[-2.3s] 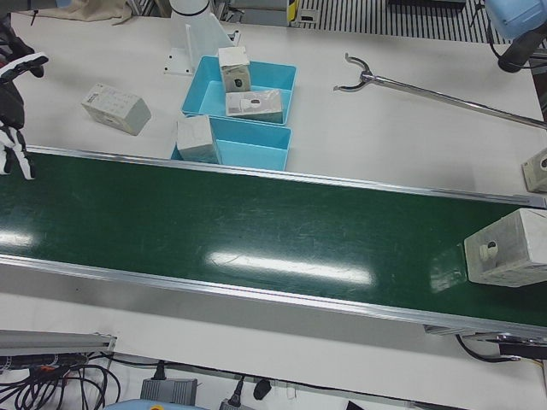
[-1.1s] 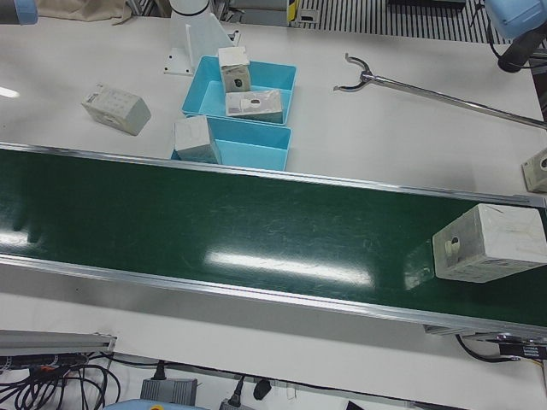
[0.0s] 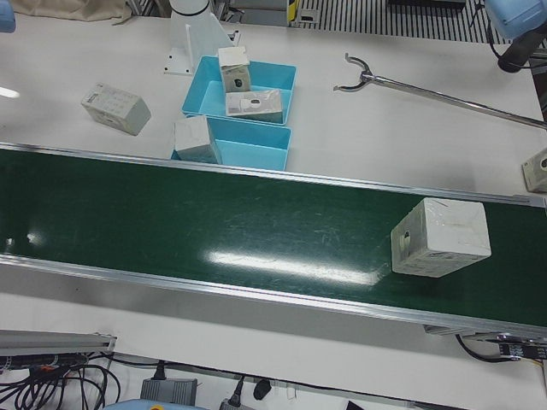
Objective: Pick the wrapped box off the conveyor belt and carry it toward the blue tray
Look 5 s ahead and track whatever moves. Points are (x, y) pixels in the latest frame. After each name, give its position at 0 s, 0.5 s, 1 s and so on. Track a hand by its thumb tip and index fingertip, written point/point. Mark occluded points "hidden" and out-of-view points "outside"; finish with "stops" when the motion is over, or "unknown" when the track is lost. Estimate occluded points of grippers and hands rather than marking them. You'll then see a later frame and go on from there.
plastic-wrapped white box: (439, 237) (426, 236) (413, 234) (396, 232) (374, 230) (353, 227) (335, 225) (316, 223) (297, 221) (276, 219) (256, 217)

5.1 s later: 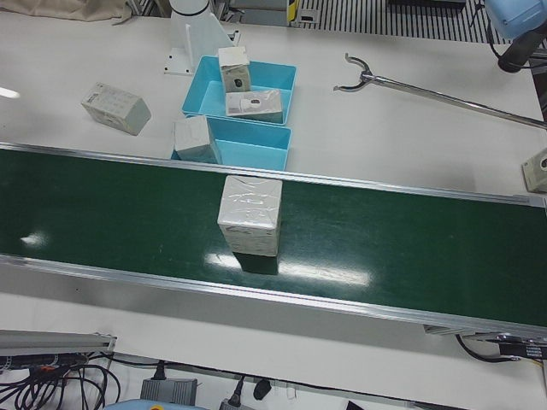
plastic-wrapped white box: (251, 216) (243, 214) (227, 213) (210, 211) (193, 209) (172, 207) (153, 204) (139, 203) (124, 201) (107, 199) (91, 197)

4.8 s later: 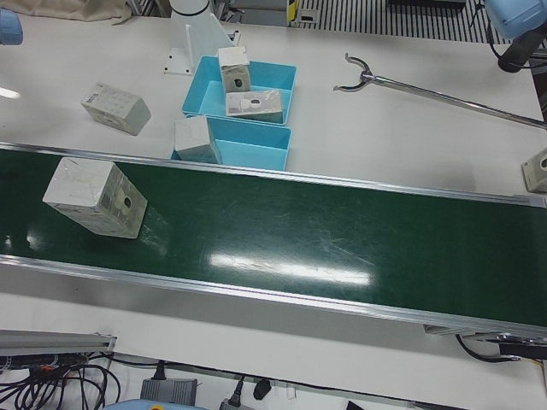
plastic-wrapped white box: (97, 197) (80, 195) (64, 193) (49, 192) (37, 190) (26, 189) (15, 188) (11, 183) (8, 179) (12, 167) (54, 112)
plastic-wrapped white box: (539, 171) (539, 171) (539, 171) (539, 171) hidden hidden hidden hidden hidden (541, 263) (534, 257)
five-fingered robot hand: outside outside outside outside outside outside outside outside outside (13, 132)/(13, 196) (61, 83)/(62, 136)

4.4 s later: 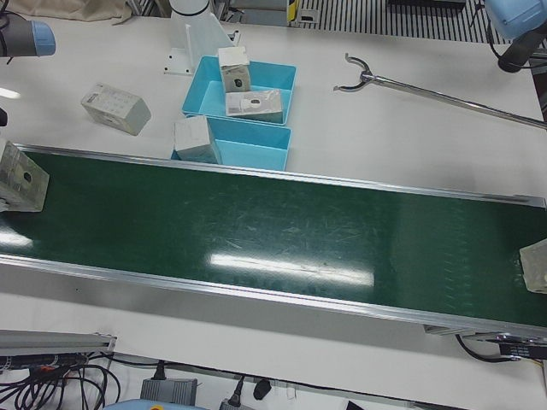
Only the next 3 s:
plastic-wrapped white box: (6, 174) (48, 120) (90, 65) (128, 43) (167, 54) (219, 106) (266, 153)
plastic-wrapped white box: (542, 264) (535, 257) (528, 251) (517, 246) (504, 243) (492, 241) (480, 239)
five-fingered robot hand: (7, 139)/(6, 204) (54, 90)/(55, 145) (102, 40)/(104, 85) (139, 21)/(140, 60) (163, 19)/(159, 63) (167, 16)/(148, 90) (171, 13)/(138, 114)

